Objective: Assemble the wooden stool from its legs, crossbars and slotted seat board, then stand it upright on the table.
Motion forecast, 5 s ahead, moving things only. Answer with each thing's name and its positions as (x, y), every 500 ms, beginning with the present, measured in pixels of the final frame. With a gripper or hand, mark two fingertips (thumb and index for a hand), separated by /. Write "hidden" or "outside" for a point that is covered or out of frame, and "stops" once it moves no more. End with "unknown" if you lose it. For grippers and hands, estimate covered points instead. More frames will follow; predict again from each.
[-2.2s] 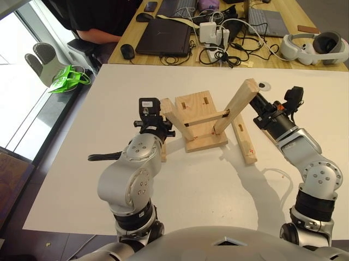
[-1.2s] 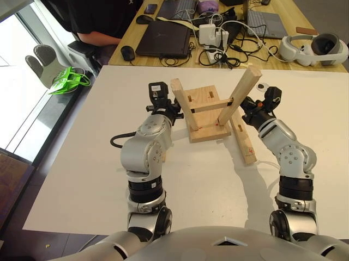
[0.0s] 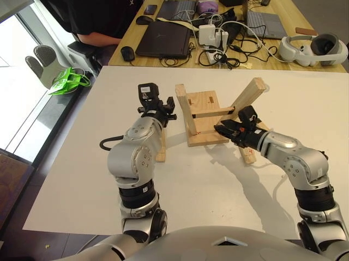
partly assembled wooden stool: (213, 115) (226, 102) (233, 102) (248, 104) (275, 115) (273, 115) (268, 114) (264, 113) (258, 112) (244, 101) (226, 100)
wooden leg marked 4: (242, 135) (265, 122) hidden hidden (290, 115) stops
wooden crossbar with black ends: (268, 134) (282, 130) hidden hidden (304, 122) (304, 122) hidden hidden (304, 122) stops
left gripper: (163, 99)/(171, 97) (159, 99)/(166, 98) (159, 97)/(167, 95) (159, 95)/(167, 94) (159, 97)/(166, 95) (160, 97)/(167, 96) (164, 95)/(171, 94) (165, 94)/(173, 93) (165, 94)/(173, 92) (165, 91)/(173, 90) (165, 91)/(172, 89)
right gripper: (214, 127)/(221, 121) (235, 154)/(238, 143) (230, 122)/(237, 114) (244, 100)/(256, 97) (267, 121)/(277, 117) (284, 139)/(289, 136) (278, 119)/(282, 117) (271, 119)/(275, 117) (264, 131)/(268, 129) (249, 119)/(253, 116) (235, 104)/(245, 101)

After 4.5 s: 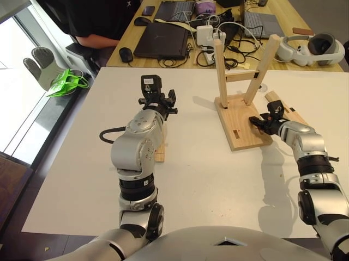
partly assembled wooden stool: (244, 101) (226, 100) (220, 100) stops
wooden leg marked 4: (290, 115) (290, 115) (290, 115) (290, 115) (283, 114) (279, 113) stops
wooden crossbar with black ends: (304, 122) (304, 122) (304, 122) (304, 122) (301, 120) (298, 119) (298, 119) (300, 119) (270, 89) (214, 58) (195, 90)
left gripper: (165, 91)/(173, 90) (165, 91)/(172, 89) (162, 94)/(170, 93) (158, 100)/(166, 98) (157, 100)/(165, 98) (161, 97)/(168, 96) (165, 96)/(172, 94) (161, 102)/(169, 100) (167, 106)/(173, 104) (184, 100)/(189, 99) (177, 101)/(182, 101)
right gripper: (249, 119)/(253, 116) (235, 104)/(245, 101) (265, 116)/(273, 113) (316, 140)/(320, 137) (302, 135)/(306, 132) (296, 130)/(301, 128) (298, 130)/(303, 128) (300, 131)/(306, 128) (271, 107)/(277, 103) (220, 81)/(228, 75) (207, 111)/(214, 105)
person's hand: outside (129, 9)/(132, 15) (134, 8)/(138, 13) (142, 5)/(147, 10) (143, 6)/(148, 9) (145, 7)/(150, 10) (145, 6)/(149, 10) (145, 6)/(150, 9) (145, 6)/(151, 9) (144, 3)/(150, 7) (143, 2)/(149, 6)

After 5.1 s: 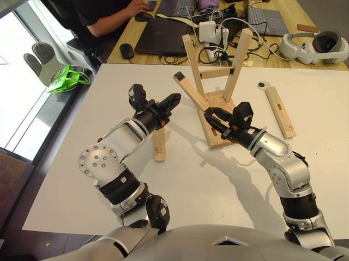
wooden crossbar with black ends: (193, 93) (193, 90) (191, 88) (188, 90) (190, 87) (188, 88) (174, 94) (145, 111) hidden hidden hidden
left gripper: (176, 94)/(181, 95) (178, 88)/(188, 87) (180, 81)/(194, 80) (182, 73)/(194, 72) (181, 73)/(191, 72) (182, 75)/(188, 76) (166, 83)/(173, 84) (141, 105)/(152, 106) (148, 101)/(156, 101) (151, 106)/(157, 106) (149, 105)/(155, 105)
right gripper: (204, 114)/(211, 108) (200, 114)/(208, 108) (197, 115)/(204, 109) (195, 117)/(203, 111) (195, 115)/(204, 109) (198, 115)/(207, 107) (198, 117)/(210, 105) (199, 108)/(213, 103) (204, 103)/(218, 100) (210, 97)/(225, 96) (211, 97)/(226, 96)
person's hand: (143, 2)/(149, 6) (145, 4)/(151, 6) (146, 6)/(153, 7) (145, 6)/(150, 8) (145, 6)/(150, 9) (142, 9)/(147, 11) (133, 18)/(137, 20) (147, 3)/(153, 8) (144, 2)/(148, 6) stops

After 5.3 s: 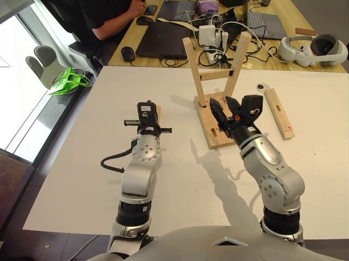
wooden leg marked 3: (154, 134) (152, 133) (151, 133) (153, 134) (159, 136) (172, 135) (184, 131) stops
left gripper: (147, 104)/(154, 104) (141, 104)/(149, 104) (139, 105)/(147, 105) (142, 107)/(149, 107) (150, 110)/(157, 110) (165, 108)/(173, 109) (182, 104)/(189, 105) (184, 99)/(191, 100) (184, 88)/(192, 89) (185, 77)/(193, 78) (179, 72)/(187, 73)
right gripper: (210, 98)/(226, 96) (209, 99)/(224, 97) (209, 99)/(224, 97) (209, 99)/(224, 97) (210, 99)/(224, 97) (213, 97)/(227, 96) (217, 95)/(232, 93) (218, 92)/(234, 91) (222, 89)/(237, 87) (225, 86)/(240, 84) (226, 85)/(241, 84)
person's hand: (142, 2)/(146, 7) (147, 3)/(153, 7) (146, 3)/(152, 7) (145, 4)/(150, 8) stops

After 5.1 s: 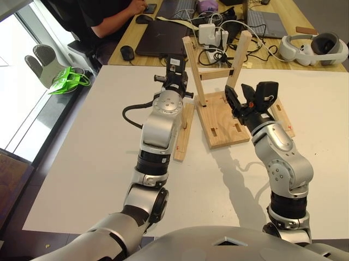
wooden crossbar with black ends: (183, 114) (183, 114) (211, 126) (212, 126) (211, 125) (210, 125) (202, 125) (163, 91) (162, 52) (216, 45) (227, 45)
wooden leg marked 3: (184, 132) (184, 132) (191, 131) (191, 131) (190, 131) (189, 131) (181, 129) (140, 97) (133, 63) (180, 55) (189, 55)
left gripper: (178, 71)/(185, 72) (167, 97)/(175, 98) (197, 103)/(204, 105) (191, 102)/(200, 104) (191, 106)/(198, 108) (187, 110)/(195, 112) (179, 109)/(187, 110) (129, 73)/(140, 72) (116, 29)/(129, 25) (169, 12)/(182, 9) (179, 11)/(192, 7)
right gripper: (226, 85)/(242, 84) (234, 83)/(250, 82) (259, 63)/(276, 62) (261, 63)/(279, 63) (261, 66)/(279, 67) (260, 66)/(278, 67) (259, 66)/(277, 67) (259, 74)/(277, 74) (238, 89)/(256, 84) (200, 98)/(219, 89) (193, 98)/(210, 91)
person's hand: (144, 3)/(149, 7) (146, 3)/(151, 7) (144, 3)/(149, 7) (144, 3)/(148, 7) (143, 3)/(147, 7) (135, 14)/(138, 15) (130, 21)/(132, 21) (128, 22)/(131, 21) (128, 21)/(131, 21) outside (139, 2)/(144, 5)

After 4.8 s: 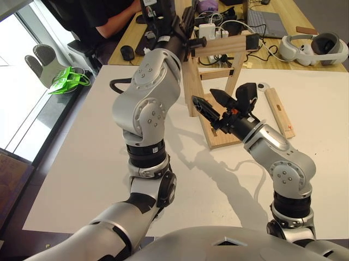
partly assembled wooden stool: (220, 100) (220, 100) (220, 100) (220, 100) (220, 100) (220, 100) (217, 99) (215, 99) (214, 99) stops
wooden crossbar with black ends: (225, 46) (230, 45) (226, 60) (235, 58) (247, 61) (228, 51) (220, 50) (215, 62) (206, 79) (196, 96) (195, 94)
wooden leg marked 3: (186, 55) (193, 56) (191, 57) (199, 56) (206, 55) (189, 51) (182, 51) (179, 62) (172, 79) (166, 96) (163, 93)
left gripper: (177, 10)/(190, 7) (181, 12)/(193, 9) (177, 26)/(190, 23) (185, 24)/(198, 21) (194, 30)/(208, 27) (174, 28)/(187, 25) (167, 29)/(179, 27) (164, 43)/(176, 40) (157, 62)/(169, 60) (151, 82)/(162, 79) (150, 79)/(161, 76)
right gripper: (192, 96)/(210, 89) (196, 101)/(214, 93) (222, 96)/(240, 88) (207, 103)/(223, 94) (224, 109)/(241, 101) (240, 139)/(255, 128) (235, 146)/(248, 136) (229, 133)/(243, 126) (232, 118)/(248, 114) (234, 103)/(253, 102) (242, 98)/(261, 100)
person's hand: (139, 2)/(144, 5) (139, 2)/(145, 5) (140, 0)/(146, 3) (141, 1)/(146, 5) (145, 1)/(151, 4) outside (137, 1)/(143, 3) (139, 1)/(144, 4) (141, 2)/(147, 6) (144, 2)/(149, 7) (135, 10)/(140, 13)

